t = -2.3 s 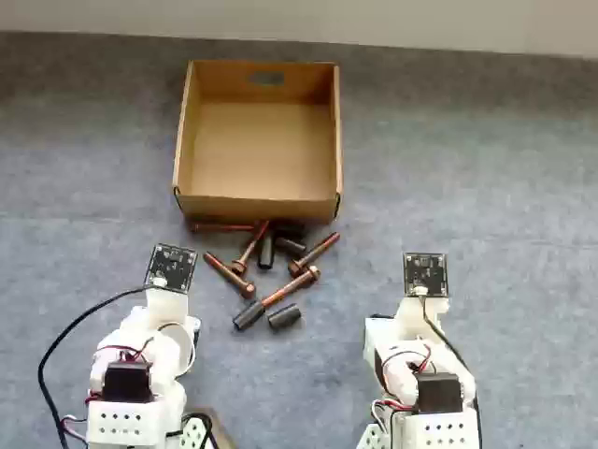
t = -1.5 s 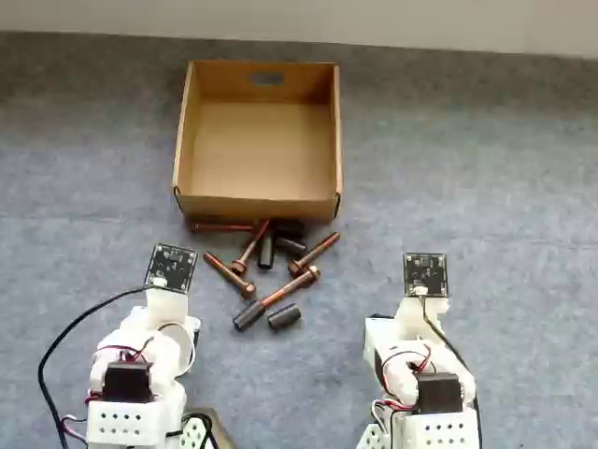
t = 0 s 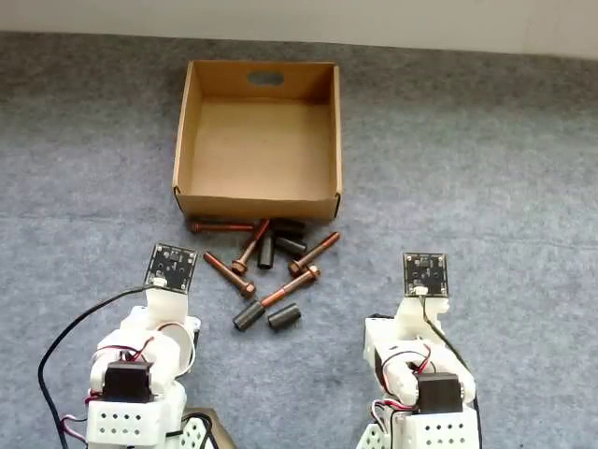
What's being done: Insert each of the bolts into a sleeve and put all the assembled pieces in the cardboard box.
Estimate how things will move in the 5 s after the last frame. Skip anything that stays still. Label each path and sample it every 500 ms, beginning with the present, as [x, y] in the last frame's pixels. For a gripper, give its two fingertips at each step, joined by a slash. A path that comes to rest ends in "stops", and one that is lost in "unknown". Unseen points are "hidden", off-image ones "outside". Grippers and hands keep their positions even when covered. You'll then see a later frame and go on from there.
black sleeve: [284, 317] [284, 317] [284, 317] [284, 317] hidden hidden hidden hidden [302, 309] hidden hidden
right gripper: [383, 320]/[392, 320] [361, 324]/[371, 320] [338, 328]/[351, 321] [316, 332]/[331, 321] [304, 333]/[314, 315] [292, 334]/[298, 310] [283, 334]/[286, 305] [285, 330]/[291, 306] [300, 319]/[309, 299] [345, 311]/[361, 295] [372, 323]/[390, 312]

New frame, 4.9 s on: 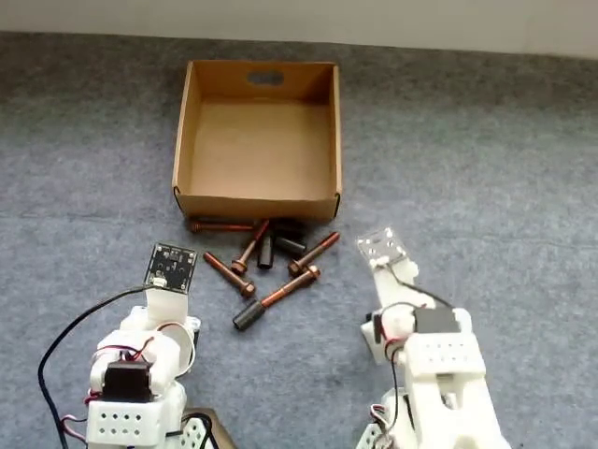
black sleeve: hidden hidden hidden hidden hidden hidden [354, 259] [354, 268] stops
copper bolt: [230, 275] [230, 275] [230, 275] [230, 275] [230, 275] [230, 275] [230, 275] [230, 275] [230, 275] [212, 294] [201, 306]
left gripper: [179, 329]/[187, 331] [179, 329]/[187, 331] [179, 329]/[187, 331] [179, 329]/[187, 331] [180, 313]/[188, 315] [189, 289]/[198, 292] [200, 264]/[209, 268] [202, 260]/[220, 268] [203, 260]/[224, 269] [193, 274]/[210, 282] [185, 284]/[207, 294]
right gripper: [372, 322]/[391, 311] [371, 326]/[390, 316] [376, 323]/[394, 313] [376, 332]/[394, 322] [373, 306]/[392, 297] [361, 285]/[381, 276] [346, 267]/[368, 259] [343, 273]/[365, 265] stops

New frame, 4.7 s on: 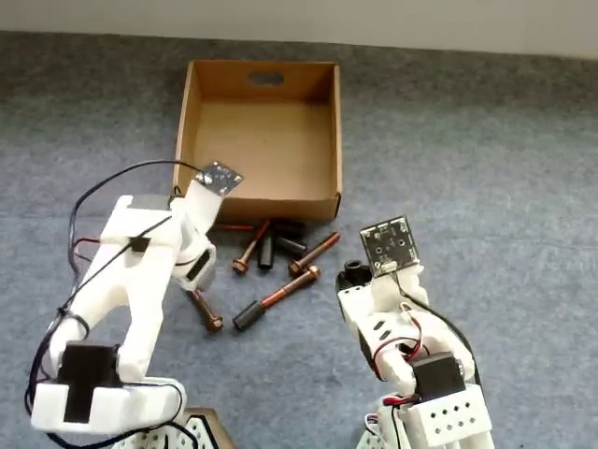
copper bolt: [201, 306] [201, 306] [202, 307] [204, 302] [198, 297] hidden [196, 296] [195, 296] [195, 296] [189, 279] [184, 268]
left gripper: [186, 283]/[201, 292] [184, 285]/[212, 296] [187, 305]/[217, 312] [196, 314]/[215, 323] [191, 309]/[205, 315] [183, 302]/[195, 312] [175, 299]/[183, 315] [174, 277]/[187, 293] [163, 301]/[186, 309] [163, 290]/[185, 296] [162, 282]/[181, 279]

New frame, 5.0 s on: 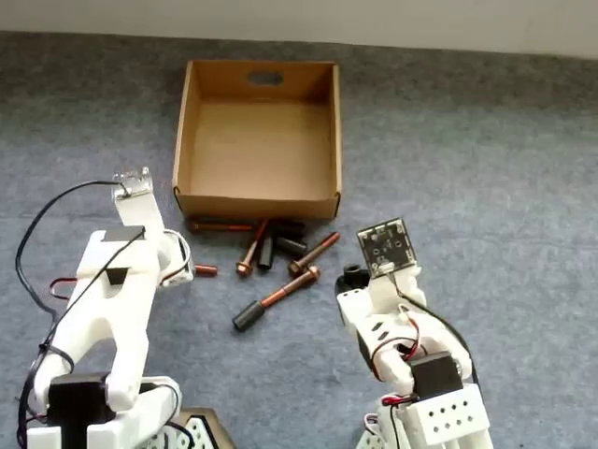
copper bolt: [184, 268] [184, 268] [182, 268] [184, 274] [196, 286] [208, 299] [215, 306] [216, 306] [215, 299] [211, 285] [217, 260]
left gripper: [162, 282]/[181, 279] [163, 280]/[189, 271] [166, 277]/[191, 267] [176, 277]/[191, 272] [189, 286]/[204, 284] [202, 294]/[217, 297] [210, 296]/[225, 301] [211, 288]/[227, 294] [211, 277]/[227, 283] [209, 261]/[225, 266] [215, 238]/[232, 242]

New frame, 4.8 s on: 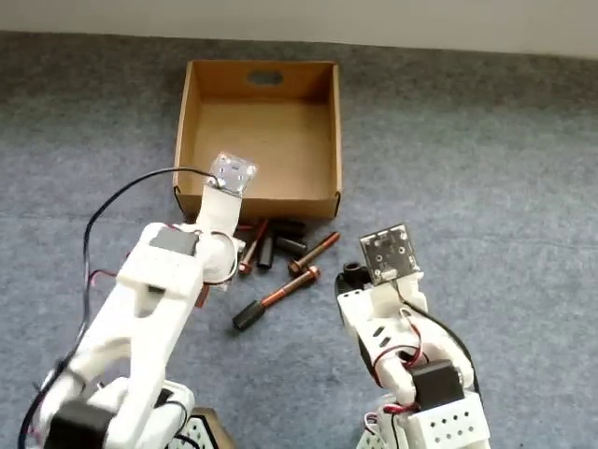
black sleeve: [352, 275] [342, 257] [332, 238] [321, 220] [322, 220] [322, 220] [322, 220] [322, 222] hidden hidden hidden
copper bolt: [209, 276] [228, 237] [247, 198] [266, 159] [285, 170] [296, 179] [296, 177] [312, 165] [324, 163] [326, 167] [328, 172]
left gripper: [208, 252]/[224, 256] [225, 218]/[243, 220] [242, 184]/[262, 184] [259, 150]/[281, 148] [278, 160]/[301, 161] [289, 168]/[312, 170] [289, 166]/[312, 168] [306, 154]/[329, 157] [318, 150]/[341, 154] [321, 154]/[343, 157] [323, 158]/[345, 163]
right gripper: [341, 278]/[363, 270] [330, 258]/[353, 249] [319, 237]/[344, 229] [307, 217]/[334, 208] [308, 217]/[334, 208] [308, 217]/[335, 208] [308, 217]/[335, 208] [308, 219]/[335, 210] [308, 221]/[334, 212] stops

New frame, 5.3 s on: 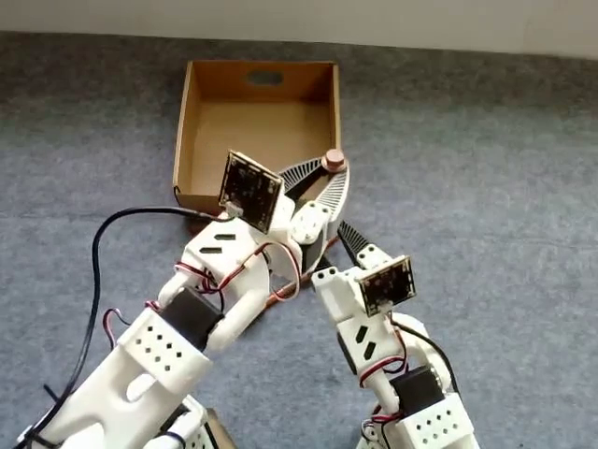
copper bolt: [329, 175] [324, 171] [316, 168] [315, 173] [318, 176] [322, 181] [319, 186] [319, 190] [324, 198] [330, 207] [331, 211]
left gripper: [324, 161]/[346, 166] [318, 157]/[340, 163] [310, 154]/[332, 159] [308, 159]/[330, 165] [312, 163]/[334, 168] [316, 169]/[338, 174] [313, 174]/[334, 179] [313, 179]/[335, 183] [318, 185]/[340, 190] [324, 195]/[345, 202] [324, 197]/[351, 205]

